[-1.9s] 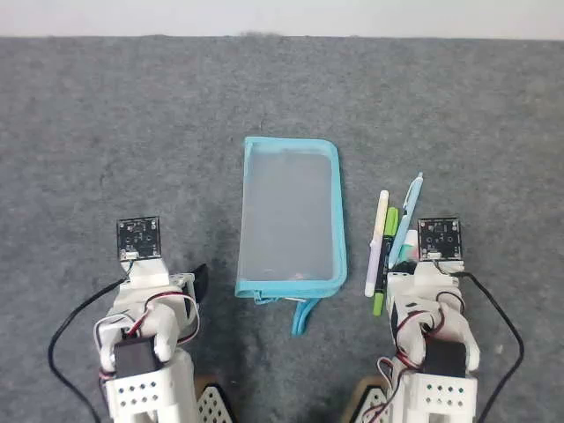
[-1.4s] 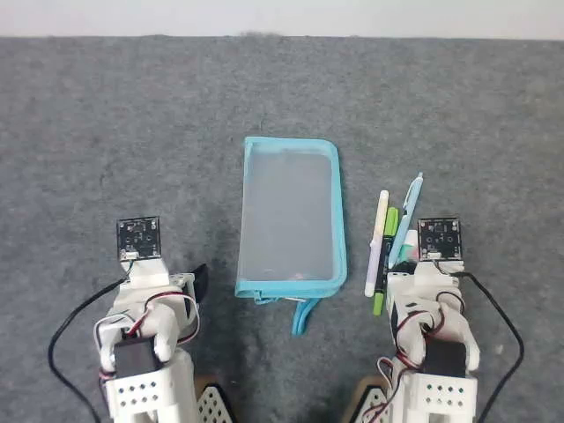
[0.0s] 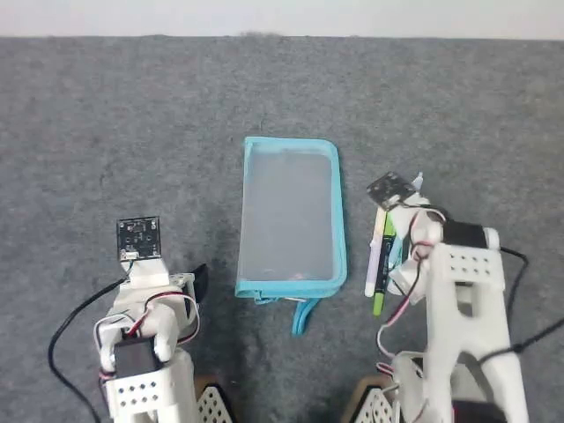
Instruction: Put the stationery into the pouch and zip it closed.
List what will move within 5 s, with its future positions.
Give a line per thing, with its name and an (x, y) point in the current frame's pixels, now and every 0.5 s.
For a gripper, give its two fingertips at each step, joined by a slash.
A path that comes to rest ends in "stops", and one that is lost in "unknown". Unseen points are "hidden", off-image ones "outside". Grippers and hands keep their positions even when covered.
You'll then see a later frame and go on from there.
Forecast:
right gripper: (414, 256)/(421, 252) (420, 259)/(427, 256) (464, 263)/(471, 260) (508, 266)/(516, 265) (538, 266)/(545, 266) (508, 255)/(516, 254) (471, 243)/(481, 241) (422, 230)/(439, 226) (382, 224)/(403, 217) (368, 225)/(387, 220) (373, 223)/(385, 221)

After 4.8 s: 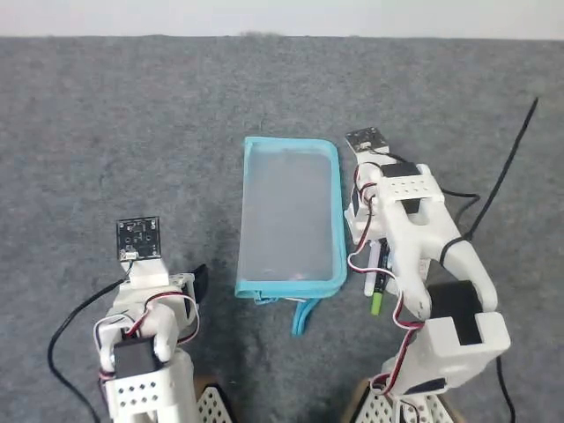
cream and lavender highlighter: (375, 243) (380, 242) (384, 240) (477, 235) (559, 263) hidden (561, 264) stops
green and black marker: (382, 260) (388, 263) (394, 266) (396, 266) (396, 266) (396, 266) (396, 266) (395, 266) (395, 266) (398, 265) (400, 265)
green and white glue stick: (401, 263) hidden hidden (412, 265) stops
right gripper: (372, 224)/(384, 221) (375, 222)/(387, 220) (378, 221)/(390, 219) (469, 228)/(481, 227) (552, 258)/(562, 259) outside (437, 220)/(458, 217) (395, 209)/(417, 206) (397, 213)/(414, 211) (401, 211)/(413, 211) (407, 208)/(419, 208)

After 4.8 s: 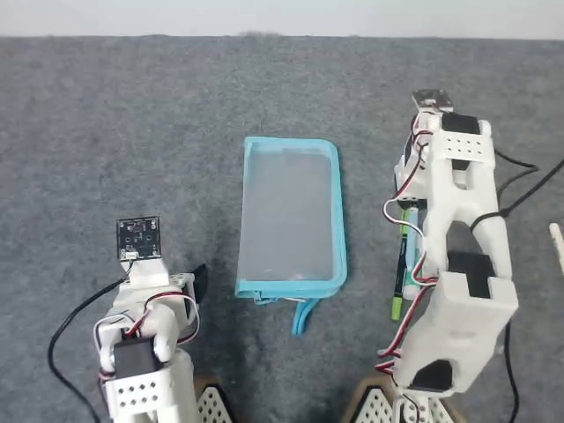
light blue pen: (412, 221) (411, 221) (434, 225) (530, 243) (539, 257) (547, 272) (553, 281) stops
green and black marker: (402, 264) (397, 265) (393, 265) (393, 265) (393, 265) (393, 265) (393, 265) (393, 265) (397, 265) (408, 265) (418, 258)
green and white glue stick: (413, 266) (412, 266) (411, 266) (411, 266) (411, 266) (411, 266) (411, 266) hidden hidden (420, 268) (425, 269)
right gripper: (407, 207)/(420, 207) (406, 209)/(418, 209) (428, 215)/(440, 215) (521, 236)/(535, 236) (528, 241)/(544, 241) (535, 246)/(553, 246) (508, 247)/(527, 246) (429, 243)/(449, 238) (388, 240)/(407, 235) (404, 240)/(418, 237) (413, 235)/(426, 233)

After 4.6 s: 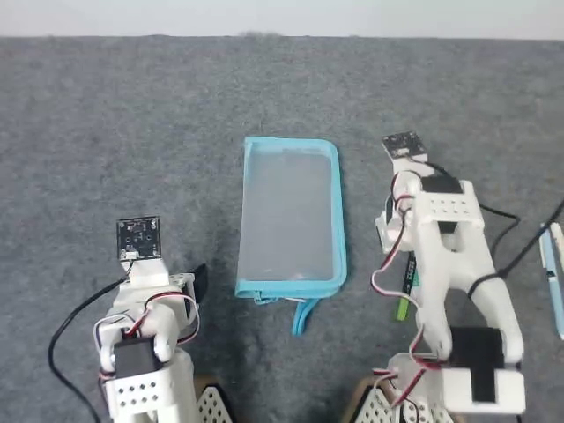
green and black marker: (411, 265) (420, 257) (430, 248) (446, 245) (492, 265) (538, 284) hidden hidden hidden hidden hidden
green and white glue stick: (420, 268) (426, 269) (432, 271) (436, 272) (436, 272) (436, 272) (436, 272) (436, 272) (425, 270) (418, 268) (418, 268)
eraser in pink sleeve: hidden hidden hidden hidden hidden (455, 268) (455, 268) hidden (449, 259) (474, 258) hidden
right gripper: (407, 240)/(420, 238) (415, 233)/(428, 232) (422, 227)/(435, 225) (438, 226)/(451, 225) (485, 248)/(499, 247) (531, 269)/(546, 269) (480, 258)/(497, 257) (453, 261)/(471, 261) (444, 267)/(462, 268) (466, 267)/(483, 268) (507, 275)/(523, 277)

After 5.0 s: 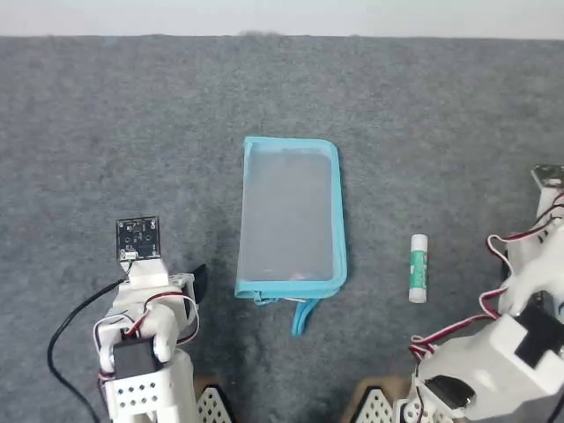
blue-trimmed mesh zipper pouch: (291, 217) (291, 217) (291, 217) (291, 217) (291, 217) (291, 217) (291, 217) (290, 216) (291, 210) (297, 183) (301, 160)
green and white glue stick: (418, 268) (419, 268) (419, 268) (420, 268) (455, 271) (484, 274) (493, 276) stops
right gripper: (507, 275)/(523, 277) (476, 268)/(495, 268) (446, 260)/(467, 260) (415, 253)/(439, 251) (446, 264)/(463, 264) (476, 262)/(497, 263) (440, 266)/(460, 265) (367, 277)/(380, 273) (313, 277)/(321, 271) (342, 237)/(350, 232) (359, 210)/(367, 206)

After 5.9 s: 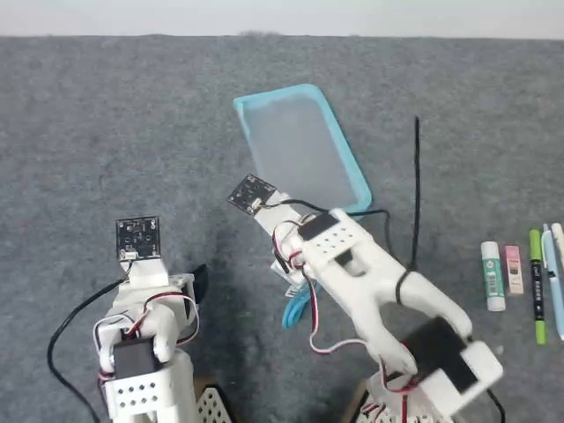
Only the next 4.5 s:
blue-trimmed mesh zipper pouch: (301, 160) (302, 161) (303, 162) (303, 162) (303, 162) (309, 163) (305, 167) (300, 172) (296, 176) (309, 154)
left gripper: (205, 264)/(199, 268) (205, 264)/(199, 268) (205, 264)/(199, 268) (205, 264)/(199, 268) (204, 259)/(197, 263) (198, 254)/(191, 252) (227, 247)/(220, 245) (256, 240)/(249, 239) (285, 234)/(279, 232) (269, 217)/(262, 216)
right gripper: (295, 261)/(306, 252) (305, 253)/(316, 244) (315, 246)/(327, 237) (303, 243)/(320, 229) (315, 238)/(322, 233) (328, 234)/(335, 229) (323, 234)/(330, 228) (318, 233)/(325, 227) (314, 233)/(321, 226) (300, 237)/(307, 231)

